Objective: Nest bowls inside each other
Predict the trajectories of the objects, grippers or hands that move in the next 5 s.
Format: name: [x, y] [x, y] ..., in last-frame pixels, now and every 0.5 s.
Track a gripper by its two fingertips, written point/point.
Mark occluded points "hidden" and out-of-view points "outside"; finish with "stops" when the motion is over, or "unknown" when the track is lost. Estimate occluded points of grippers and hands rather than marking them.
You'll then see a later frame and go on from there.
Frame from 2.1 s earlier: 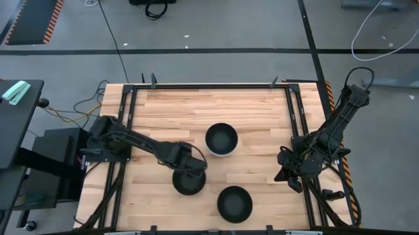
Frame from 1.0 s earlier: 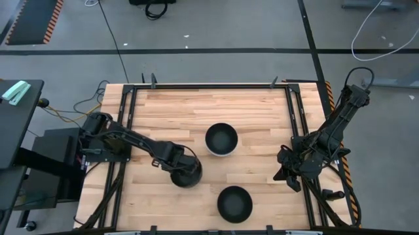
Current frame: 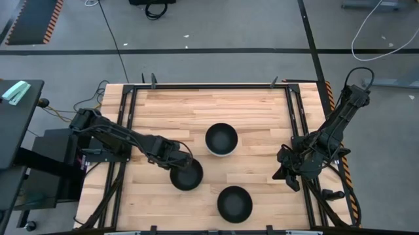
black bowl: [187, 174] [185, 168] [185, 170] [184, 171] [184, 171] [186, 171] [192, 171] [197, 169] [205, 161] [213, 143] [219, 134]
robot's left gripper: [173, 166]/[178, 168] [173, 169]/[178, 170] [177, 165]/[182, 167] [169, 161]/[174, 163] [169, 162]/[174, 164] [173, 164]/[178, 166] [179, 164]/[180, 165] [182, 164]/[183, 164] [192, 147]/[193, 148] [198, 120]/[199, 120] [207, 129]/[207, 129]

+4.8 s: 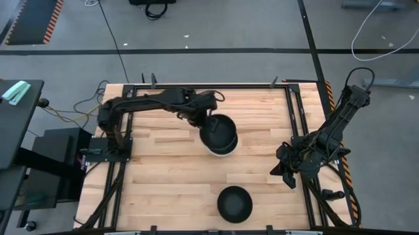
black bowl: [217, 132] [221, 137] [223, 138] stops
robot's left gripper: [205, 126]/[205, 126] [208, 131]/[208, 131] [210, 132]/[210, 132] [211, 131]/[214, 132] [211, 127]/[215, 129] [213, 122]/[218, 124] [210, 131]/[212, 132] [212, 132]/[212, 132] [194, 120]/[194, 121] [188, 114]/[189, 115] [190, 107]/[190, 107]

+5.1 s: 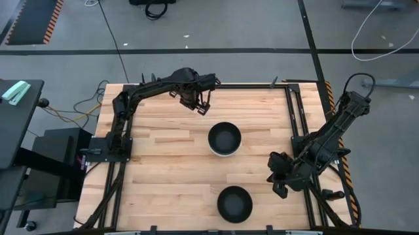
black bowl: [234, 204] [234, 204] [234, 204] [234, 204] [235, 204] [235, 204] [236, 199] [237, 185] [238, 171] [230, 135] [227, 138]
robot's left gripper: [190, 107]/[191, 107] [189, 109]/[190, 109] [190, 109]/[192, 110] [192, 109]/[193, 110] [192, 109]/[193, 109] [193, 108]/[195, 109] [194, 108]/[195, 108] [196, 110]/[196, 111] [191, 103]/[191, 103] [188, 95]/[189, 95] [188, 94]/[188, 94]
robot's right gripper: [268, 180]/[268, 180] [259, 186]/[260, 185] [249, 188]/[249, 187] [249, 193]/[250, 189] [242, 190]/[243, 185] [241, 193]/[242, 188] [241, 189]/[241, 189] [246, 187]/[246, 186] [242, 160]/[242, 159] [235, 123]/[235, 122] [231, 126]/[231, 126]

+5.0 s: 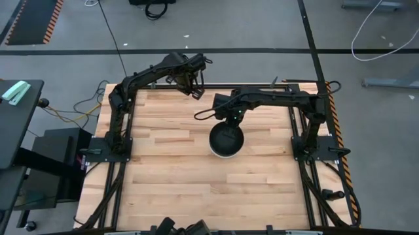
robot's left gripper: [188, 94]/[188, 94] [185, 104]/[185, 104] [191, 106]/[191, 107] [192, 109]/[193, 110] [193, 110]/[193, 110] [194, 111]/[194, 111] stops

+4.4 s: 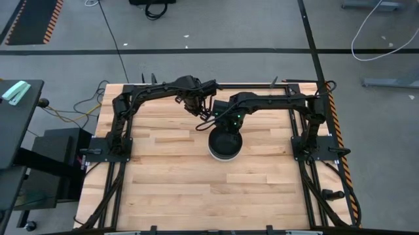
robot's left gripper: [195, 113]/[196, 114] [195, 113]/[196, 114] [194, 103]/[194, 103] [186, 100]/[186, 100] [187, 120]/[188, 120] [188, 144]/[189, 145] [194, 155]/[194, 157] [194, 211]/[193, 213] [212, 197]/[212, 198] [185, 166]/[184, 168] [168, 145]/[168, 146]
robot's right gripper: [230, 133]/[230, 133] [228, 129]/[228, 129] [236, 125]/[237, 125] [268, 133]/[267, 133] [277, 146]/[277, 145] [282, 171]/[281, 170] [291, 160]/[290, 159] [289, 161]/[288, 160] [296, 166]/[295, 166] [307, 152]/[305, 152] [323, 132]/[322, 131]

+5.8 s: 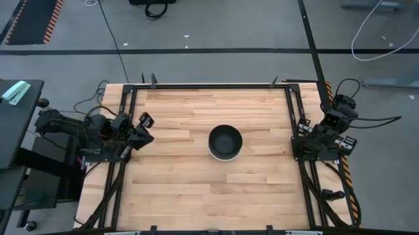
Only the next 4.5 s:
robot's left gripper: [155, 139]/[154, 140] [131, 131]/[131, 132] [119, 128]/[119, 129] [113, 125]/[112, 127] [125, 132]/[124, 134] [153, 147]/[153, 148] [161, 153]/[160, 154] stops
robot's right gripper: [317, 141]/[316, 141] [327, 129]/[326, 129] [332, 123]/[332, 122] [332, 123]/[331, 122] [320, 134]/[319, 134] [288, 165]/[287, 165] [272, 154]/[272, 154] [268, 152]/[268, 152] [263, 149]/[263, 148] [258, 137]/[258, 137]

